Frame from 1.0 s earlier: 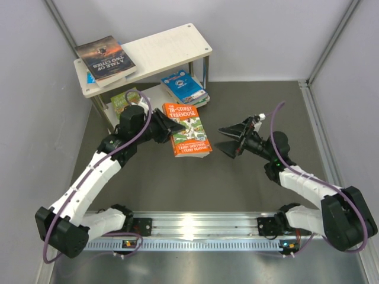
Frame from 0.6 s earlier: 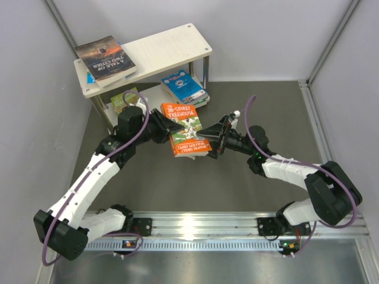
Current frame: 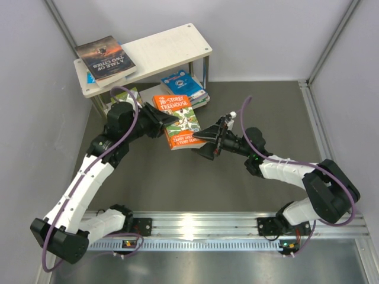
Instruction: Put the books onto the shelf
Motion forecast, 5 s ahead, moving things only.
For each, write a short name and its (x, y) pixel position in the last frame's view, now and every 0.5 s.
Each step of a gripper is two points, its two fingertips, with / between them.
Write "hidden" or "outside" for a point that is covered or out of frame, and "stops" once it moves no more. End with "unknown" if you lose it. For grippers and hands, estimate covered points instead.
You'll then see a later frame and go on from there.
orange paperback book: (179, 121) (176, 119) (170, 125) (158, 119) (145, 113) (133, 108) stops
robot's left gripper: (175, 122)/(177, 118) (172, 120)/(174, 116) (164, 126)/(168, 121) (123, 144)/(142, 132) (107, 147)/(127, 134) (105, 150)/(126, 137) (106, 149)/(127, 137) (109, 152)/(130, 140) stops
robot's right gripper: (193, 135)/(192, 148) (187, 127)/(185, 132) (182, 132)/(181, 135) (168, 128)/(169, 130) (142, 116)/(144, 119) (137, 111)/(139, 114) (135, 104)/(143, 116) (144, 118)/(158, 126) (149, 115)/(159, 118) (148, 115)/(156, 117) (152, 119)/(160, 121)

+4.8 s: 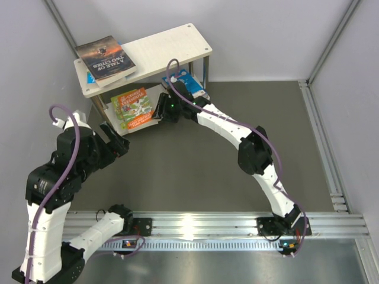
robot's left gripper: (108, 154)/(128, 141) (108, 153)/(129, 141) (109, 152)/(130, 141) (109, 152)/(130, 141) (115, 153)/(135, 144) (123, 153)/(144, 151) (118, 150)/(137, 145) (120, 143)/(138, 139) (124, 140)/(142, 138) stops
robot's right gripper: (152, 119)/(161, 121) (149, 120)/(154, 121) (143, 118)/(148, 120) (147, 119)/(159, 122) (174, 120)/(191, 120) (220, 144)/(238, 139) (229, 148)/(246, 143) (232, 144)/(253, 143) (252, 153)/(274, 154) (264, 142)/(284, 142) (261, 134)/(282, 132)

